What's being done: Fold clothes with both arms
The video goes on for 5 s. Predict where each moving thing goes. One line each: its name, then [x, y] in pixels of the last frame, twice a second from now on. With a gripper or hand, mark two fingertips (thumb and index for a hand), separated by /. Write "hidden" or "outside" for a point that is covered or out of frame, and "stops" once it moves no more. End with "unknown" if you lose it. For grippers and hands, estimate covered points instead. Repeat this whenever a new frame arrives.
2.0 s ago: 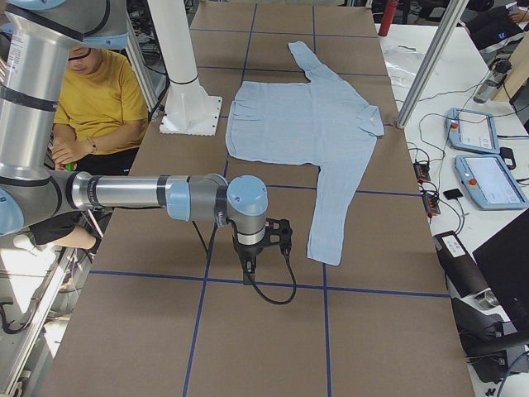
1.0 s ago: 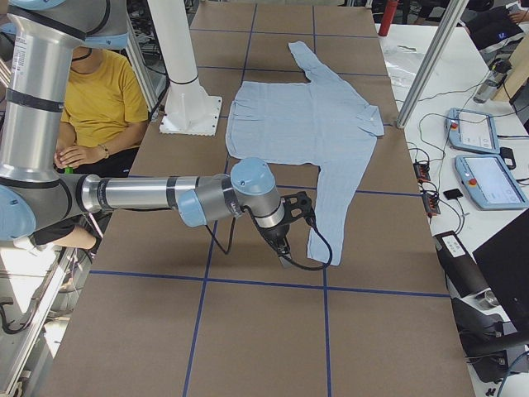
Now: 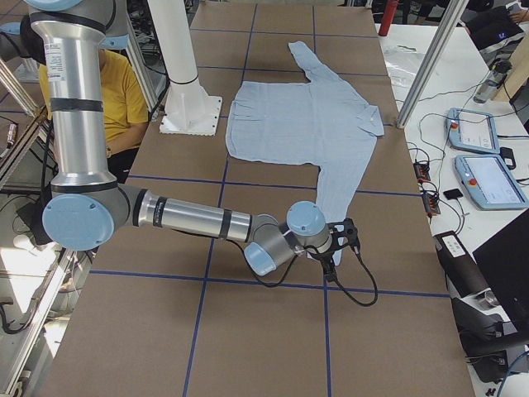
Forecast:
light blue shirt: [312, 135] [312, 135] [312, 135] [312, 135] [312, 135] [312, 135] [311, 132] [309, 128] [307, 125] [307, 123] [306, 120]
hand on the right: outside outside outside [70, 146]/[61, 152] [70, 146]/[61, 152] [70, 146]/[61, 152] [73, 144]/[66, 151] [77, 142]/[72, 149] [81, 139]/[76, 145] [75, 116]/[69, 119] [70, 93]/[61, 92]
robot's right gripper: [327, 247]/[334, 274] [334, 238]/[339, 263] [334, 241]/[339, 264] [333, 250]/[338, 271] [334, 255]/[337, 268] [338, 256]/[338, 256] [347, 225]/[347, 225] [350, 165]/[350, 166] [346, 117]/[346, 117] [340, 90]/[340, 90] [336, 80]/[336, 81]

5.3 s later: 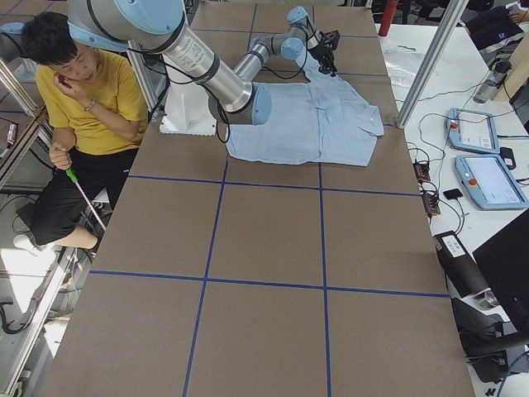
hand on the right: [66, 79]/[56, 75] [67, 80]/[59, 76] [68, 82]/[62, 78] [65, 108]/[57, 109] [63, 134]/[53, 141] outside outside outside outside outside [62, 127]/[53, 132]
robot's left gripper: outside outside outside [313, 10]/[305, 17] [303, 26]/[297, 33] [297, 38]/[293, 43] [295, 42]/[291, 48] [294, 43]/[289, 49] [292, 44]/[289, 49] stops
robot's right gripper: [335, 74]/[334, 76] [337, 65]/[333, 78] [351, 84]/[348, 97] [351, 125]/[355, 143] [341, 171]/[350, 194] [337, 180]/[346, 204] stops

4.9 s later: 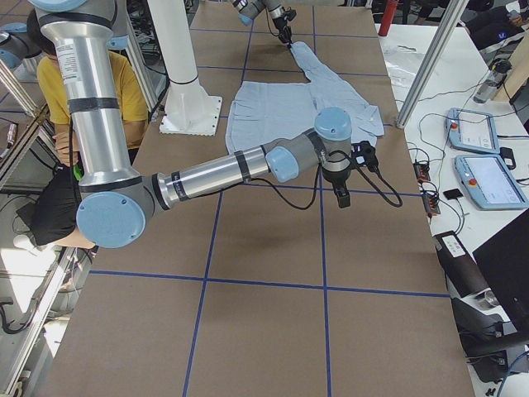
hand on the right: [63, 132]/[54, 138] [60, 103]/[51, 103] [58, 84]/[50, 80] [60, 84]/[53, 81] [61, 84]/[55, 81] [62, 87]/[56, 85] [63, 96]/[56, 97] [62, 117]/[54, 120] [60, 136]/[51, 142] stops
robot's left gripper: [292, 47]/[290, 50] [291, 48]/[291, 49] [302, 45]/[302, 45] [323, 47]/[323, 48] [331, 64]/[330, 64] [321, 92]/[321, 92] [316, 113]/[316, 115] [316, 110]/[312, 118] [320, 104]/[315, 113] [325, 103]/[321, 113] [319, 88]/[313, 98]
robot's right gripper: [334, 181]/[342, 205] [334, 181]/[342, 205] [334, 181]/[342, 205] [334, 181]/[342, 205] [334, 181]/[342, 205] [334, 181]/[342, 205] [333, 182]/[342, 206] [335, 176]/[341, 200] [336, 151]/[340, 173] [336, 142]/[339, 163] [319, 130]/[319, 149]

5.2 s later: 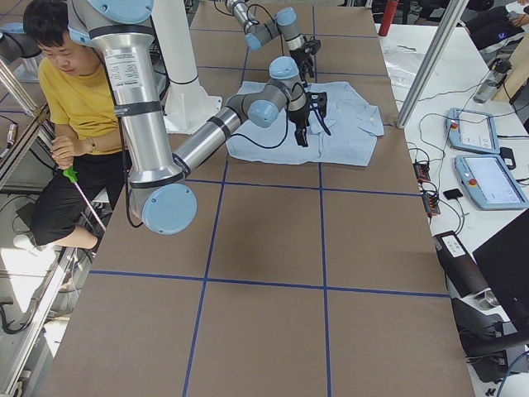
robot's left gripper: [312, 79]/[306, 88] [285, 67]/[280, 75] [262, 75]/[259, 82] [251, 80]/[250, 85] [248, 81]/[247, 85] [246, 84]/[245, 86] stops
robot's right gripper: [307, 127]/[305, 146] [274, 126]/[270, 144] [261, 130]/[256, 147] [260, 130]/[255, 147] [259, 130]/[255, 147] [259, 130]/[254, 148] [258, 131]/[254, 148] [255, 130]/[251, 148] [248, 140]/[243, 156] [240, 151]/[237, 158] [239, 154]/[237, 160]

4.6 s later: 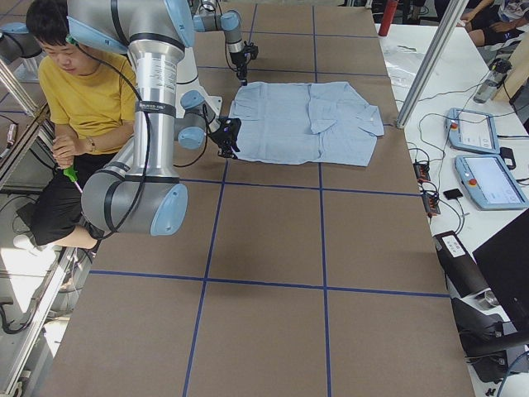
light blue shirt: [303, 124] [303, 124] [303, 124] [303, 124] [298, 123] [287, 121] [277, 120] [282, 123] [289, 127] [295, 128] [300, 130]
robot's left gripper: [246, 86]/[246, 86] [247, 86]/[247, 86] [247, 85]/[247, 86] [247, 85]/[247, 85] [246, 83]/[246, 83] [236, 68]/[235, 68] [222, 44]/[222, 44] [248, 62]/[248, 62] [282, 60]/[282, 60] [312, 66]/[312, 66] [325, 82]/[325, 82]
robot's right gripper: [239, 152]/[237, 159] [239, 154]/[237, 161] [237, 154]/[235, 161] [237, 155]/[236, 160] [236, 157]/[236, 158] [212, 136]/[212, 136] [206, 119]/[206, 119] [232, 110]/[232, 110] [270, 103]/[270, 103] [304, 111]/[304, 111] [324, 138]/[324, 138]

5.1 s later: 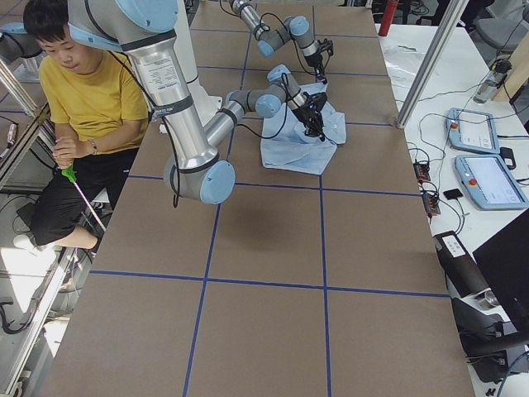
light blue shirt: [301, 130] [301, 131] [301, 131] [301, 132] [301, 132] [301, 132] [301, 132] [301, 132] [302, 129] [306, 121] [309, 112]
robot's left gripper: [326, 84]/[326, 84] [326, 87]/[326, 87] [326, 85]/[326, 86] [315, 73]/[311, 81] [293, 77]/[288, 85] [281, 86]/[277, 93] [278, 88]/[275, 94] [277, 87]/[274, 93] [276, 90]/[275, 92] [282, 83]/[282, 83] [317, 68]/[317, 68]
robot's right gripper: [325, 140]/[325, 140] [328, 148]/[328, 148] [329, 149]/[327, 152] [326, 135]/[321, 149] [325, 133]/[320, 148] stops

